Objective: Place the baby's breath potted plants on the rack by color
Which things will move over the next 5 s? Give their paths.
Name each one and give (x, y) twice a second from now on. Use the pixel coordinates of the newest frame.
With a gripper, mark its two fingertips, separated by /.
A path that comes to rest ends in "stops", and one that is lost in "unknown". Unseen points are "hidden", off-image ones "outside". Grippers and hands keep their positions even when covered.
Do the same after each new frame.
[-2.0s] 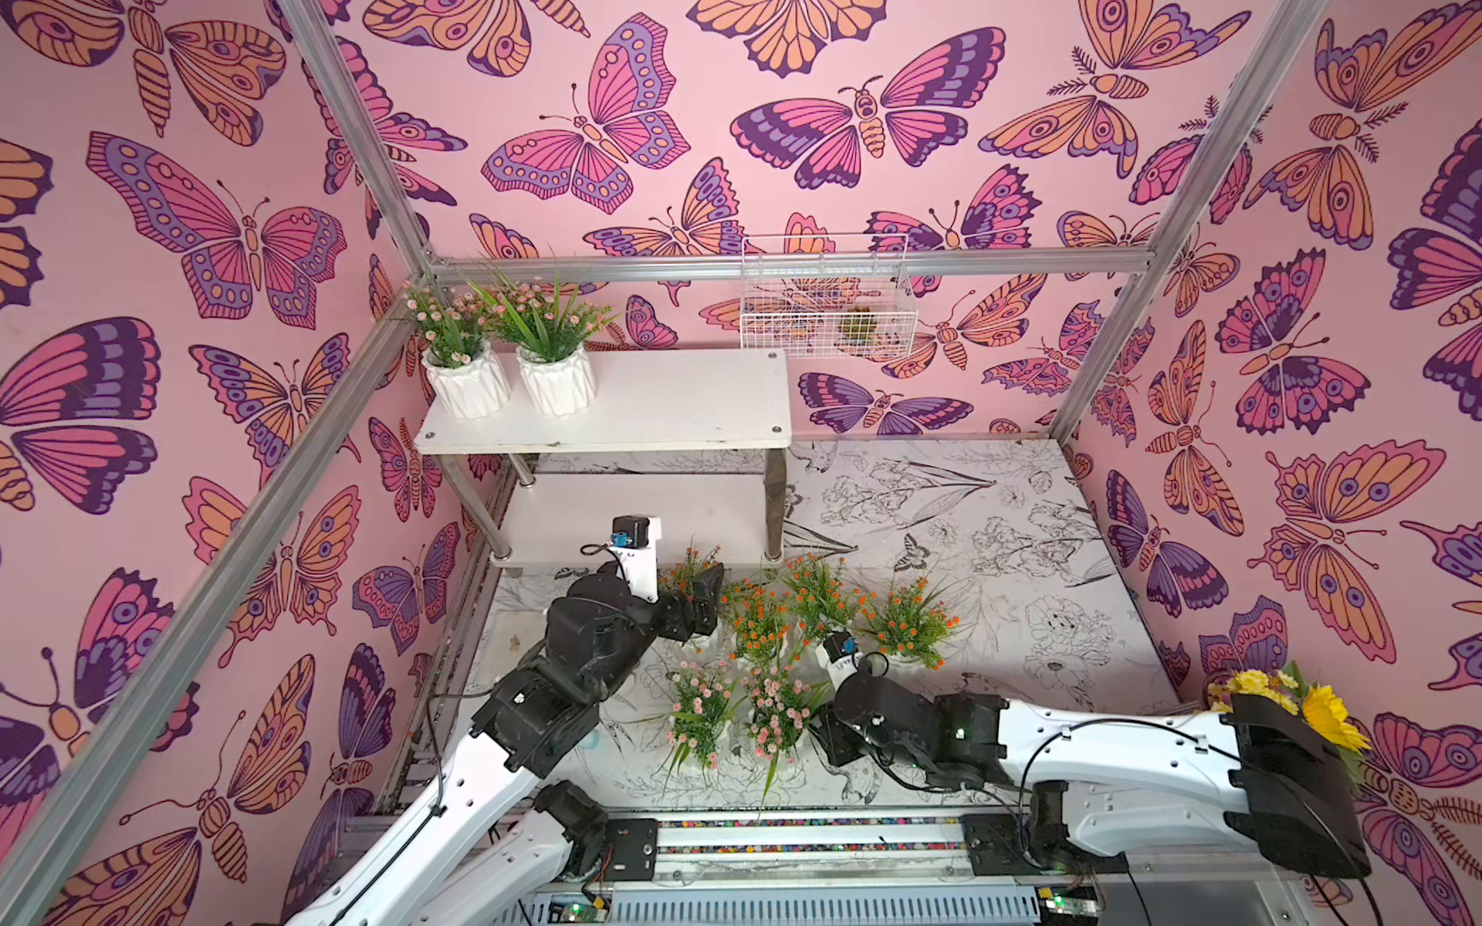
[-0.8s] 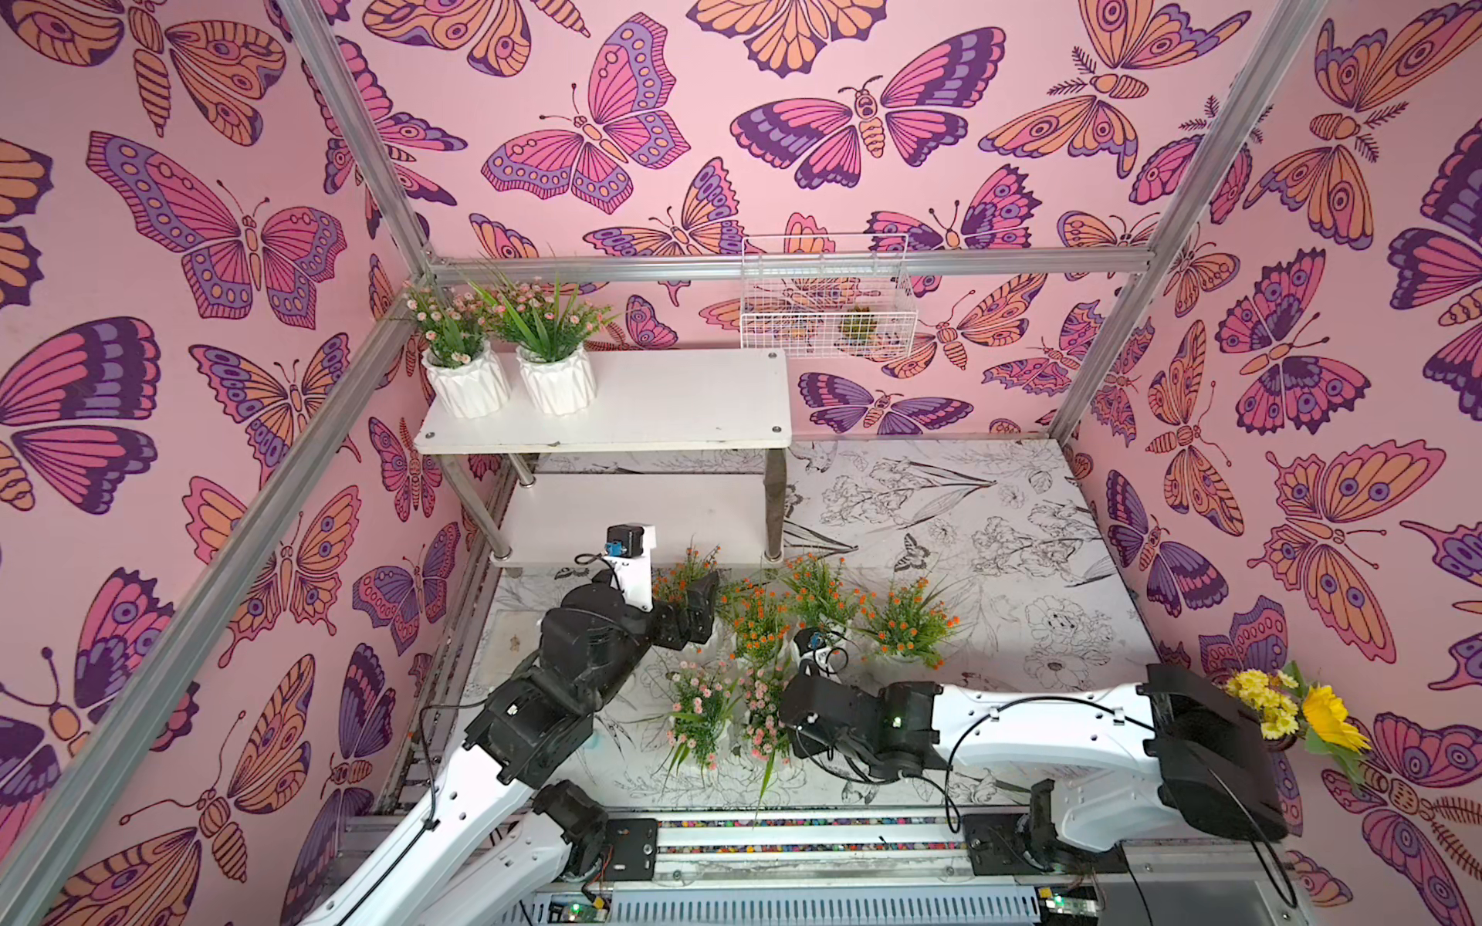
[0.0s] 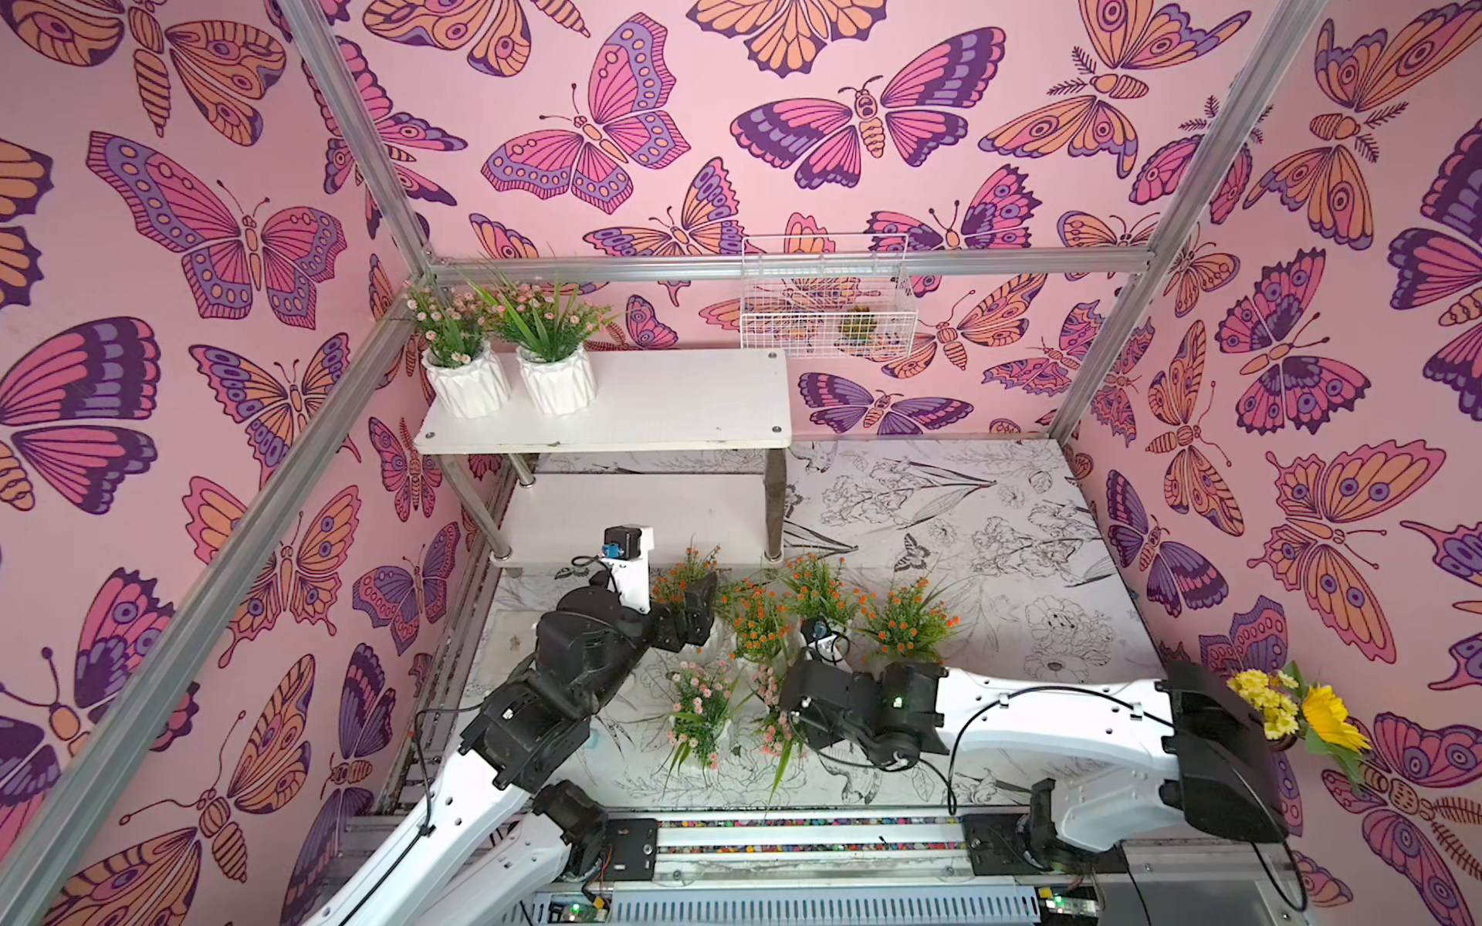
pink baby's breath in white pot: (780, 706) (815, 669) (848, 630) (862, 610) (858, 608) (853, 607) (850, 607) (846, 607) (836, 610) (821, 581) (800, 521)
robot's left gripper: (648, 564)/(714, 576) (670, 570)/(732, 589) (728, 581)/(779, 624) (792, 609)/(831, 674) (822, 591)/(865, 653) (830, 591)/(873, 652) (833, 590)/(875, 648) (834, 593)/(873, 645) (820, 592)/(860, 640) (802, 564)/(846, 608) (769, 502)/(819, 540)
robot's right gripper: (814, 701)/(819, 699) (843, 665)/(847, 664) (871, 621)/(876, 619) (881, 610)/(885, 609) (870, 611)/(875, 610) (867, 609)/(871, 607) (862, 609)/(866, 608) (859, 609)/(864, 607) (872, 593)/(883, 591) (904, 606)/(915, 605) (908, 621)/(918, 620)

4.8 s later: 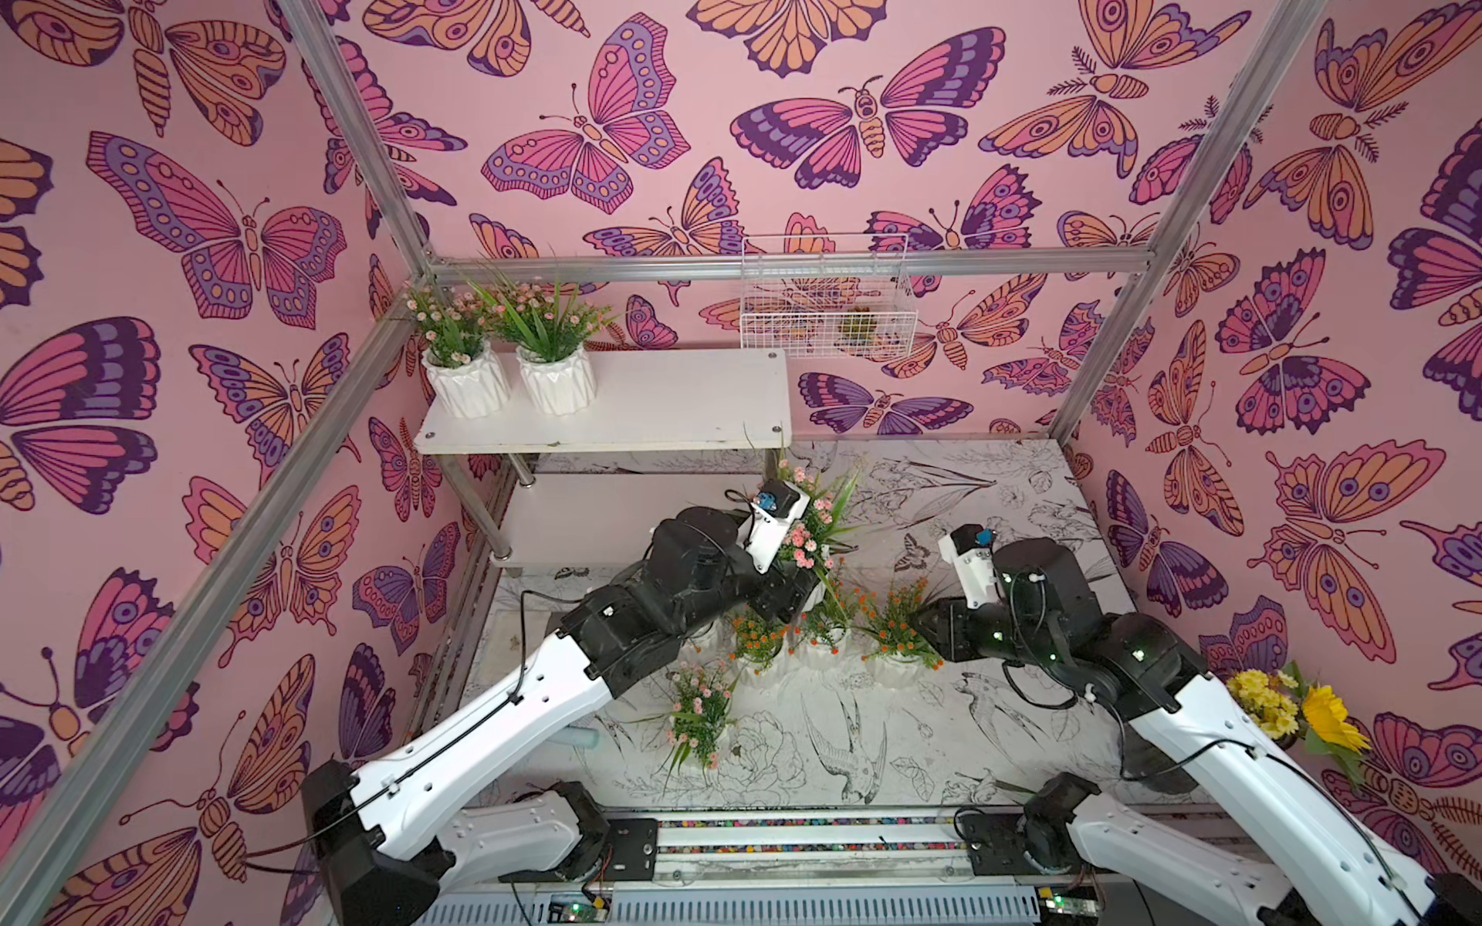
pink baby's breath in white pot: (806, 544) (787, 475) (770, 420) (744, 365) (703, 333) (659, 322) (646, 333) (643, 341) stops
robot's left gripper: (779, 523)/(827, 563) (763, 461)/(815, 496) (748, 413)/(803, 446) (723, 367)/(781, 392) (687, 340)/(747, 359) (629, 324)/(690, 333) (624, 333)/(684, 339) (622, 344)/(682, 349) (612, 337)/(683, 341) (599, 344)/(675, 347) (624, 416)/(697, 423)

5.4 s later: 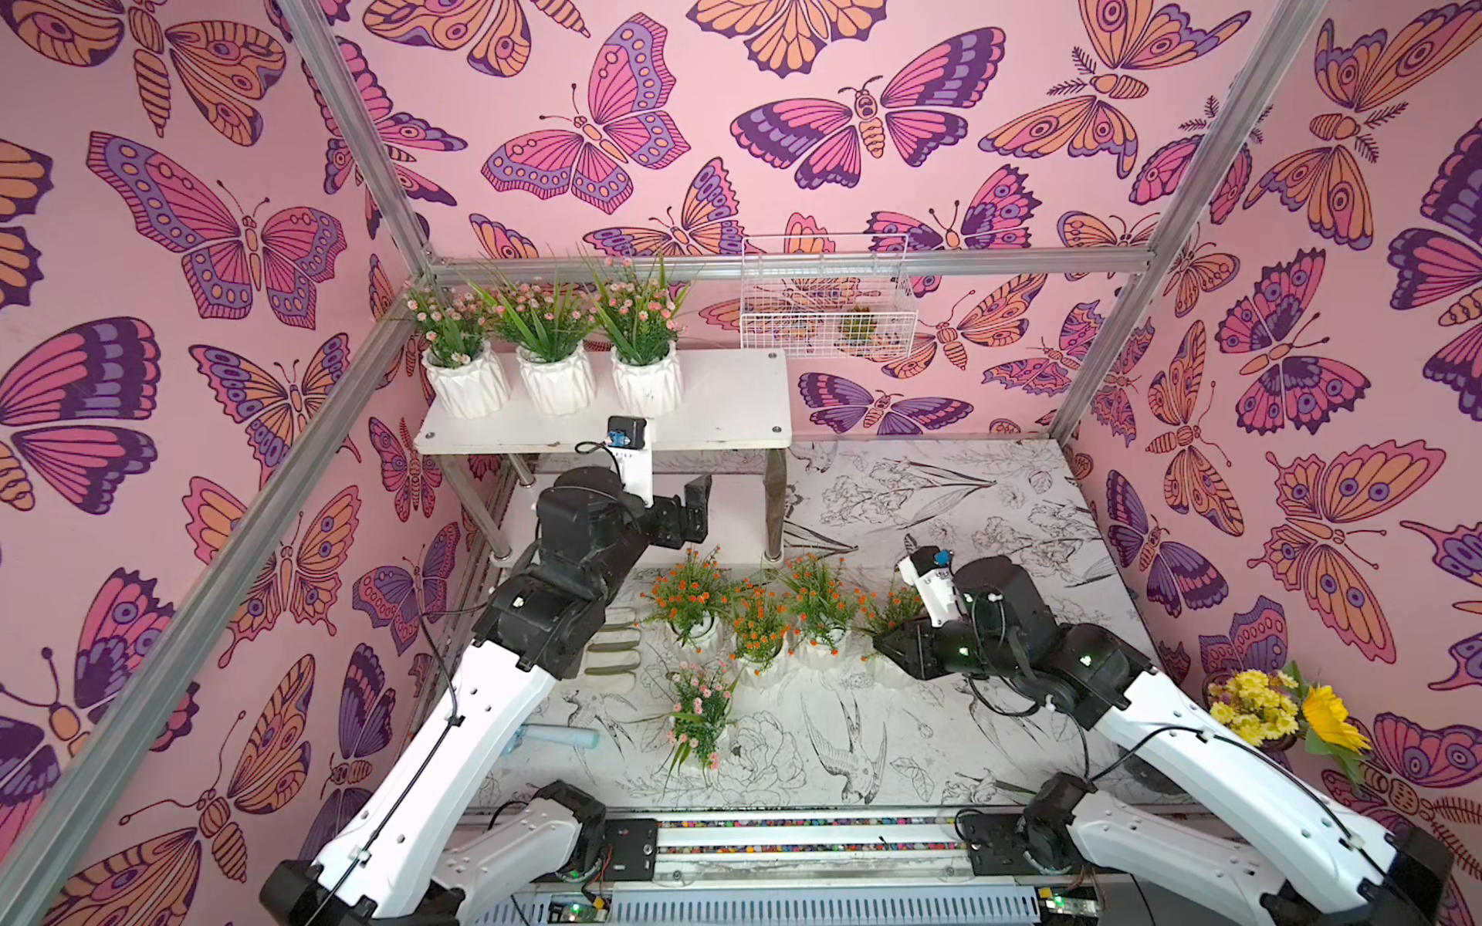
pink baby's breath in white pot: (699, 713) (699, 713) (699, 713) (699, 713) (699, 713) (699, 713) (700, 712) (701, 711) (717, 711) (762, 670) (822, 626)
robot's left gripper: (642, 469)/(710, 479) (676, 519)/(737, 533) (672, 557)/(731, 570) (661, 562)/(721, 574) (656, 566)/(717, 579) (654, 569)/(716, 583) (653, 572)/(715, 585) (652, 571)/(715, 585) (648, 571)/(713, 584) (644, 570)/(709, 582) (665, 574)/(727, 591)
robot's right gripper: (872, 642)/(882, 640) (825, 667)/(836, 663) (777, 708)/(787, 703) (739, 712)/(749, 707) (721, 704)/(732, 699) (716, 708)/(726, 702) (713, 708)/(722, 704) (716, 704)/(722, 701) (735, 706)/(740, 703) (768, 668)/(773, 665) (853, 604)/(858, 602)

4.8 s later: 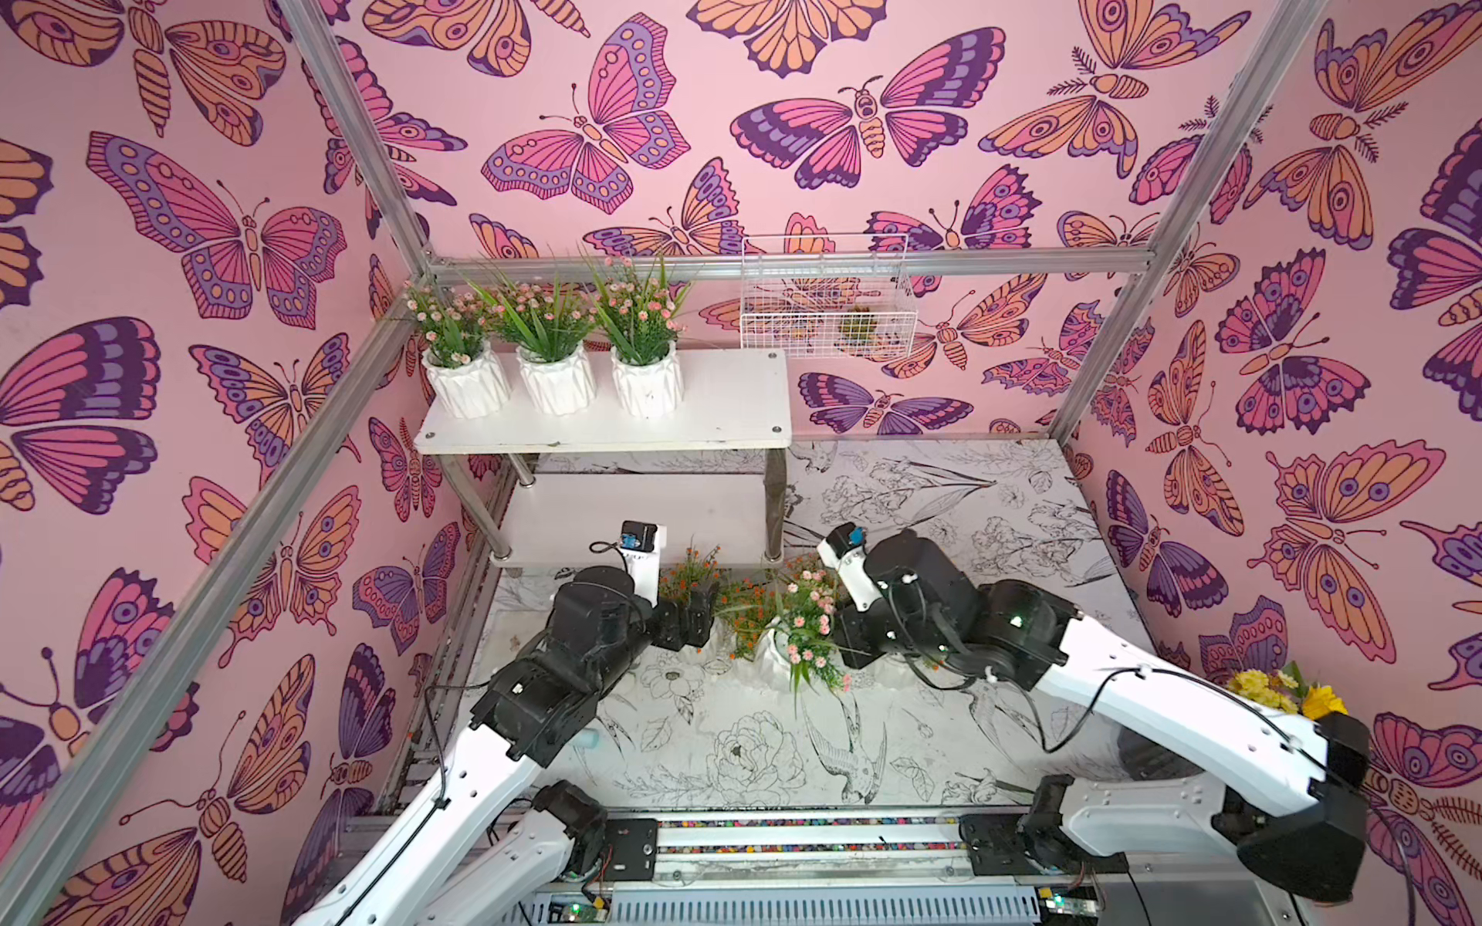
pink baby's breath in white pot: (799, 634) (868, 609) (864, 604) (862, 604) (861, 604) (860, 604) (858, 604) (856, 605) (849, 607) (830, 587) (808, 530)
robot's left gripper: (653, 572)/(716, 586) (728, 586)/(781, 625) (806, 595)/(848, 658) (829, 582)/(874, 645) (840, 580)/(884, 642) (840, 581)/(884, 642) (844, 584)/(883, 636) (841, 586)/(878, 634) (834, 584)/(872, 631) (812, 575)/(852, 619) (787, 505)/(834, 545)
robot's right gripper: (818, 623)/(823, 620) (884, 597)/(889, 595) (879, 598)/(883, 596) (875, 601)/(879, 599) (874, 600)/(879, 598) (871, 599)/(875, 598) (865, 598)/(870, 596) (863, 598)/(867, 596) (864, 592)/(872, 590) (893, 584)/(903, 581) (900, 609)/(910, 608)

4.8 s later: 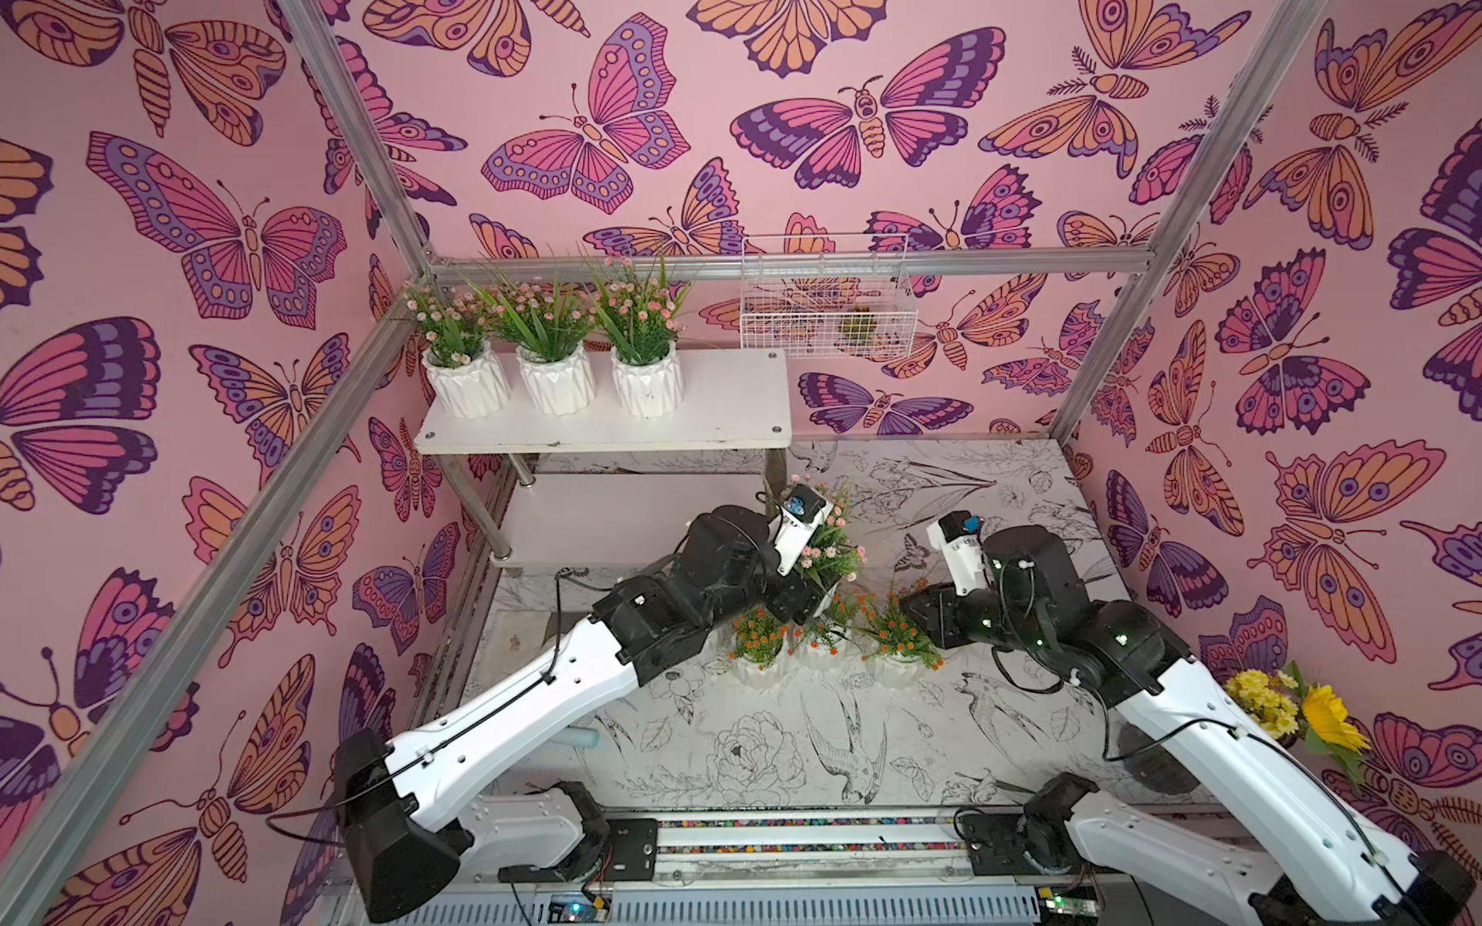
pink baby's breath in white pot: (815, 558) (798, 489) (782, 419) (765, 370) (750, 347) (741, 340) stops
robot's left gripper: (795, 530)/(840, 570) (774, 462)/(825, 499) (757, 402)/(810, 430) (740, 352)/(795, 372) (730, 342)/(784, 359) (718, 333)/(773, 346) (707, 331)/(774, 344) (707, 331)/(775, 345) (716, 345)/(786, 363) (723, 393)/(796, 418) (730, 466)/(797, 500)
robot's right gripper: (899, 604)/(909, 602) (899, 614)/(909, 613) (901, 620)/(911, 619) (906, 623)/(916, 622) (910, 627)/(919, 626) (911, 628)/(920, 627) (912, 629)/(921, 627) (913, 628)/(923, 626) (915, 630)/(925, 629) (923, 634)/(933, 633) (970, 626)/(983, 628)

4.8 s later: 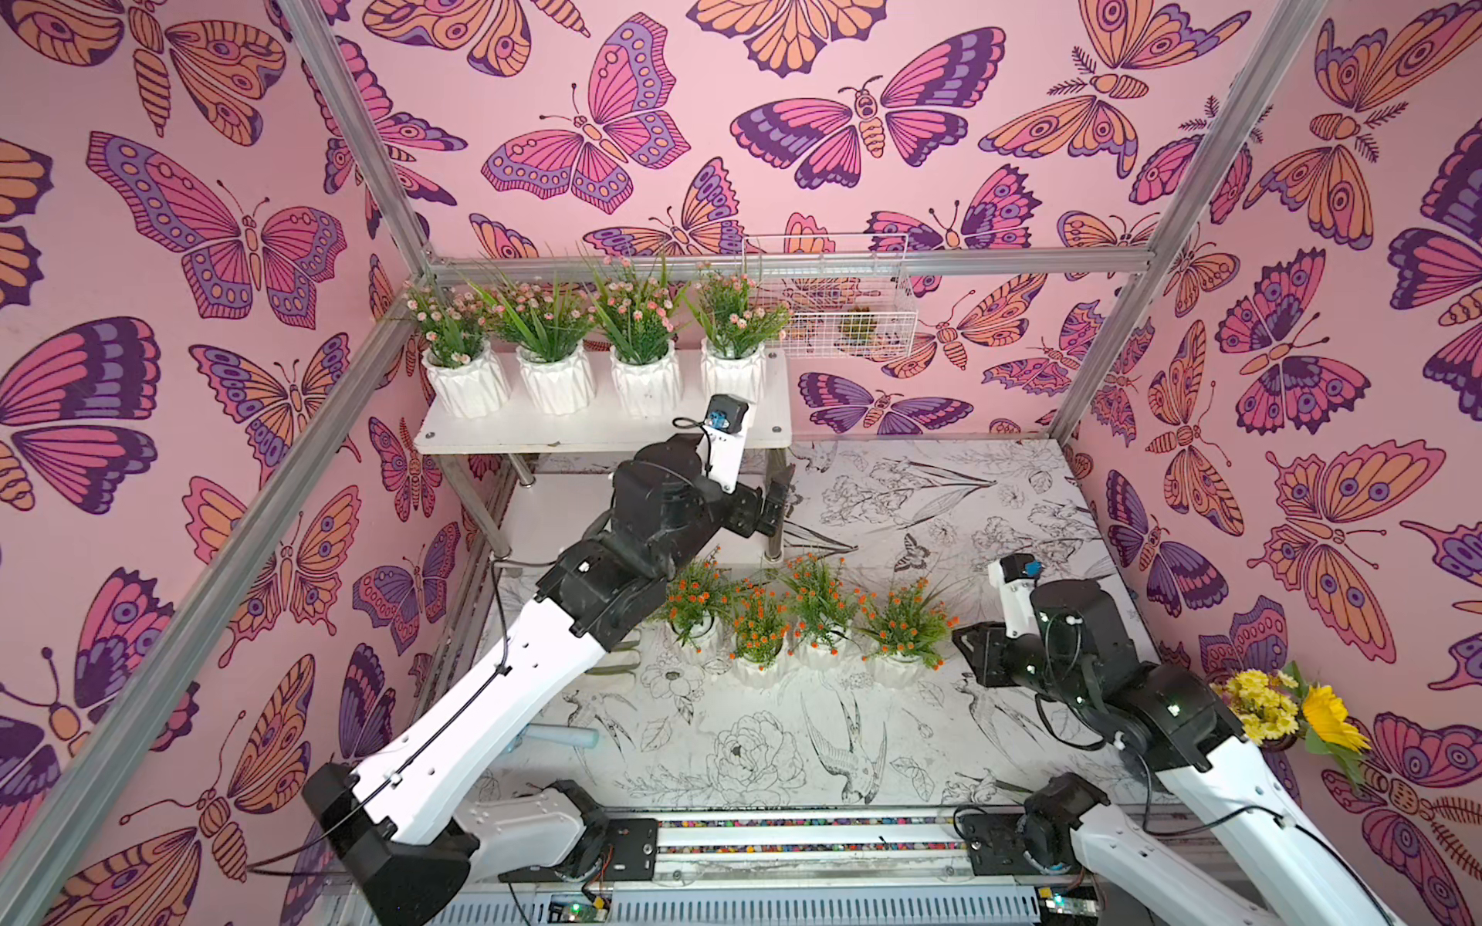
robot's left gripper: (722, 439)/(793, 470) (746, 518)/(804, 557) (753, 547)/(807, 586) stops
robot's right gripper: (952, 634)/(964, 634) (978, 623)/(990, 627) (965, 634)/(975, 639) (960, 647)/(971, 653) (951, 649)/(961, 655) (940, 629)/(949, 633) (931, 635)/(940, 638) (922, 639)/(932, 641) stops

